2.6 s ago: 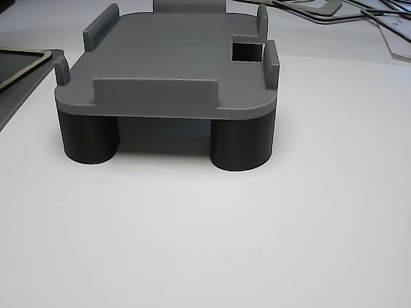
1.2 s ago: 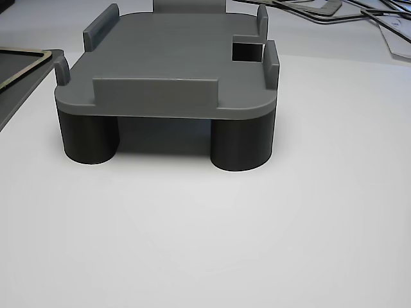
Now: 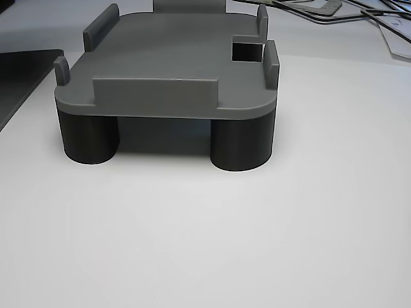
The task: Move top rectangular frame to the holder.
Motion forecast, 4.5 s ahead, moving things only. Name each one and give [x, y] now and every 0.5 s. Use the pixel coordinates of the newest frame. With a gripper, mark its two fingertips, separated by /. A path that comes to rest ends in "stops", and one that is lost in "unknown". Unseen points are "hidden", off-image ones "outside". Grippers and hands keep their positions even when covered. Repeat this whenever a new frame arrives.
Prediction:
black rectangular frame with beige tape: hidden hidden [195, 2] [188, 13] [180, 27] [175, 37] [174, 41] [174, 47] stops
black robot gripper: outside outside [92, 28]/[108, 25] [85, 37]/[102, 34] [77, 48]/[94, 45] [70, 55]/[91, 52] [66, 56]/[92, 54] outside outside outside

